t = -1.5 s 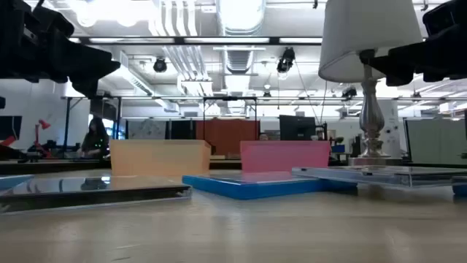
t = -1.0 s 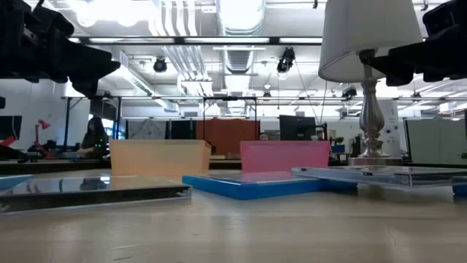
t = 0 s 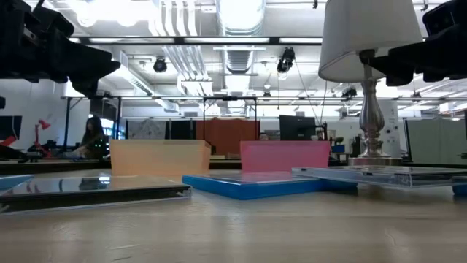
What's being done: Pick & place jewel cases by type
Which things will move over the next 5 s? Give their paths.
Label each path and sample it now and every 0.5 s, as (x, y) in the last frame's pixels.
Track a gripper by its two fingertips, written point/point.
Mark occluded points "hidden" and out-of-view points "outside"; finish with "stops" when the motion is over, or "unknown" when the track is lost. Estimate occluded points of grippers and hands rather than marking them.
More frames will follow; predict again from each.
clear jewel case: (382, 175) (382, 175) (382, 175) (382, 175) (382, 175) (382, 175) (382, 175) (382, 175) (376, 175) (369, 175) (373, 175)
robot's left gripper: (117, 68)/(110, 62) (118, 69)/(110, 62) (117, 41)/(111, 25) (121, 35)/(116, 20) (128, 35)/(127, 15) (162, 42)/(162, 23) (256, 86)/(262, 72) (304, 163)/(314, 161) (329, 157)/(342, 153) (311, 149)/(321, 144) (309, 172)/(321, 165)
robot's right gripper: (387, 54)/(370, 62) (369, 29)/(362, 55) (358, 36)/(355, 60) (406, 117)/(432, 136) (412, 135)/(433, 155) (442, 162)/(454, 184) (433, 159)/(439, 184) (416, 171)/(426, 197) (390, 166)/(403, 192) (373, 166)/(386, 187) (375, 169)/(388, 190)

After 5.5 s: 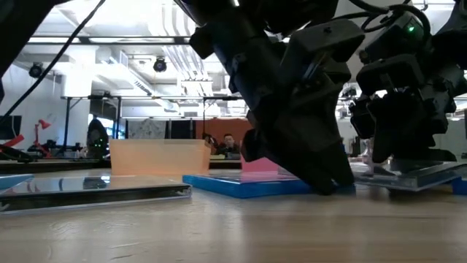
clear jewel case: (390, 174) (342, 135) (309, 96) (295, 103) (285, 121) (275, 140) (277, 163) (277, 167) stops
robot's left gripper: (332, 193)/(347, 187) (282, 109)/(292, 102) (184, 41)/(192, 31) (146, 45)/(152, 36) (127, 49)/(130, 40) (126, 45)/(128, 36) (127, 45)/(129, 37) (130, 48)/(131, 36) (176, 66)/(184, 50) (330, 54)/(341, 34) (434, 111)/(451, 90)
robot's right gripper: (377, 167)/(389, 187) (360, 132)/(361, 133) (310, 85)/(311, 85) (301, 98)/(301, 98) (266, 119)/(267, 121) (266, 123)/(272, 130) (256, 86)/(283, 101) outside outside outside outside

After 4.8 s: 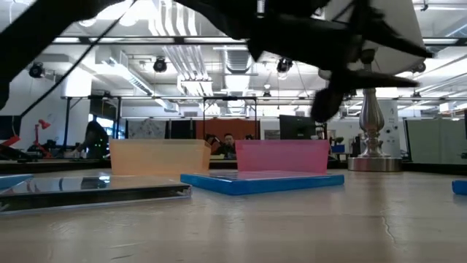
blue disc case: (261, 182) (261, 182) (261, 182) (262, 182) (263, 176) (265, 158) (267, 140) (216, 134) (163, 136) (156, 157) (158, 171)
robot's left gripper: (421, 75)/(434, 51) (337, 87)/(351, 74) (179, 124)/(190, 114) (196, 159)/(205, 153) (195, 202)/(203, 195) (197, 189)/(204, 177) (190, 140)/(197, 128) (139, 23)/(145, 8) (98, 37)/(101, 26) (4, 81)/(1, 70) outside
robot's right gripper: outside outside (357, 142)/(373, 163) (310, 178)/(344, 198) (285, 192)/(317, 210) (239, 145)/(263, 168) (264, 141)/(265, 142) (193, 84)/(193, 85) (159, 123)/(160, 124) (158, 119)/(183, 129) (172, 70)/(188, 76)

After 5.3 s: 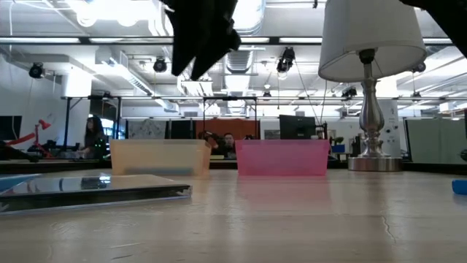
clear jewel case with black tray: (88, 192) (136, 190) (155, 192) (174, 194) (190, 195) (190, 195) (190, 195) (190, 195) (190, 195) (187, 198) (162, 201)
blue disc case: (12, 183) (26, 188) (37, 174) (49, 160) (76, 130) (141, 97) (158, 144) (159, 166) stops
robot's left gripper: outside outside outside outside outside (4, 39)/(9, 28) (59, 42)/(63, 30) (83, 87)/(85, 71) (137, 143)/(140, 131) (110, 198)/(111, 187) (55, 214)/(45, 193)
robot's right gripper: (177, 72)/(194, 78) (93, 68)/(123, 103) (63, 165)/(100, 192) outside/(32, 165) (83, 115)/(89, 121) (173, 78)/(174, 79) (173, 117)/(185, 127) (246, 86)/(272, 100) (319, 85)/(374, 120) (260, 208)/outside (203, 183)/(250, 228)

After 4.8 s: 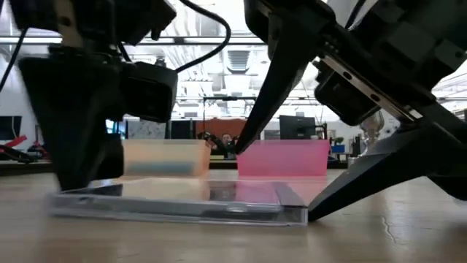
clear jewel case with black tray: (182, 202) (142, 198) (168, 188) (316, 196) (405, 199) (401, 198) (353, 194) (291, 186) (289, 186) (287, 186) (294, 187)
robot's left gripper: (89, 194)/(84, 174) (46, 228)/(29, 210) (49, 232)/(28, 216) (150, 193)/(143, 181) (195, 176)/(197, 150) (415, 241)/(465, 218) (293, 206)/(313, 200) (209, 183)/(220, 172) (221, 184)/(232, 170) (216, 210)/(239, 189) (231, 194)/(252, 169)
robot's right gripper: (236, 205)/(288, 253) (193, 105)/(228, 146) (189, 97)/(223, 138) outside/(184, 31) (370, 146)/(382, 162) (403, 171)/(413, 177) (429, 162)/(429, 185) (356, 145)/(378, 168) (330, 167)/(362, 188) (319, 157)/(350, 179) (335, 176)/(369, 197)

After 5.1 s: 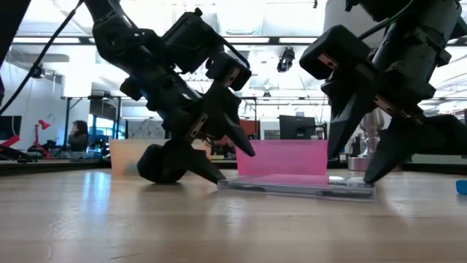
clear jewel case with black tray: (296, 187) (327, 160) (338, 135) (314, 113) (329, 119) (356, 166) (372, 194) (378, 194) (394, 191) (409, 142) (431, 183)
robot's left gripper: (235, 189)/(256, 163) (252, 120)/(268, 80) (281, 78)/(293, 28) (334, 28)/outside (335, 33)/outside (334, 63)/(343, 17) (233, 190)/(251, 170) (269, 223)/(292, 195) (301, 175)/(323, 137) (356, 67)/(366, 15) (379, 17)/outside
robot's right gripper: (343, 183)/(378, 204) (365, 189)/(398, 210) (362, 186)/(391, 208) (335, 168)/(362, 195) (367, 168)/(395, 199) (406, 128)/(434, 157) (431, 146)/(465, 178) outside outside outside outside

